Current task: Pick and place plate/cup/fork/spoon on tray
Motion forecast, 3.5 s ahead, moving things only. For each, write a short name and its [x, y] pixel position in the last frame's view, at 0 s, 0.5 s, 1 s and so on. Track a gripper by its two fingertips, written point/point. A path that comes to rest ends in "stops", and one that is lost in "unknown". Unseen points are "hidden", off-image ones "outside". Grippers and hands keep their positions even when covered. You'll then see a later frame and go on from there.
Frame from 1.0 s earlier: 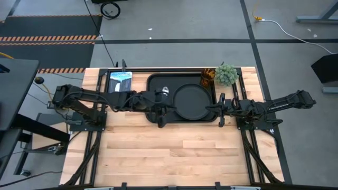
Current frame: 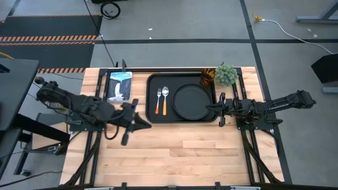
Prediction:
robot's left gripper: [152, 125]/[152, 126] [131, 131]/[131, 132] [123, 130]/[123, 131] [125, 130]/[125, 131] [128, 127]/[127, 128] stops

